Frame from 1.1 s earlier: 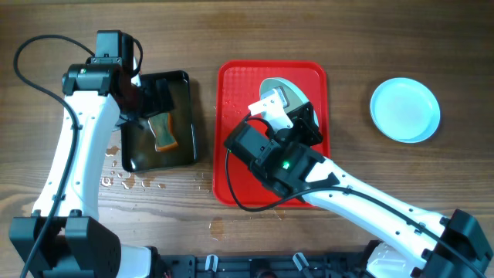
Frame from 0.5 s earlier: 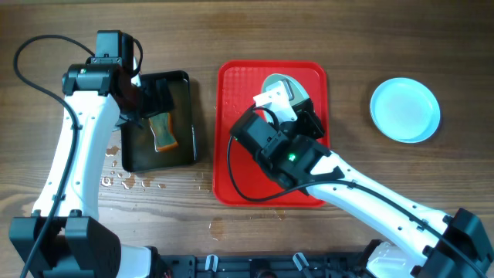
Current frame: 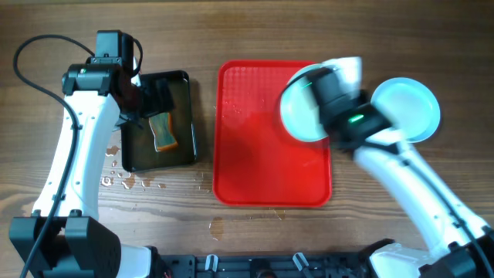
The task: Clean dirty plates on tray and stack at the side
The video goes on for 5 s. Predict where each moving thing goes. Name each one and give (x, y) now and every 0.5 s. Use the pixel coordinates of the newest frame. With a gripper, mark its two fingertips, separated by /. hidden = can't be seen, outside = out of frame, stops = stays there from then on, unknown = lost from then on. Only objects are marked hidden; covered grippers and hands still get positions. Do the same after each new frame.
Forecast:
light blue plate: (311, 103) (368, 107) (406, 110) stops
robot's left gripper: (130, 117)/(168, 104) (130, 117)/(169, 104) (130, 117)/(169, 104) (130, 117)/(169, 104) (130, 117)/(169, 104) (130, 117)/(169, 104) (131, 115)/(170, 103) (103, 127)/(148, 121) (133, 145)/(171, 146) (137, 148)/(174, 148) (138, 148)/(174, 148)
robot's right gripper: (349, 98)/(349, 98) (452, 126)/(453, 127) (359, 100)/(384, 105) (347, 155)/(389, 143) (339, 150)/(382, 137) (335, 150)/(376, 137) stops

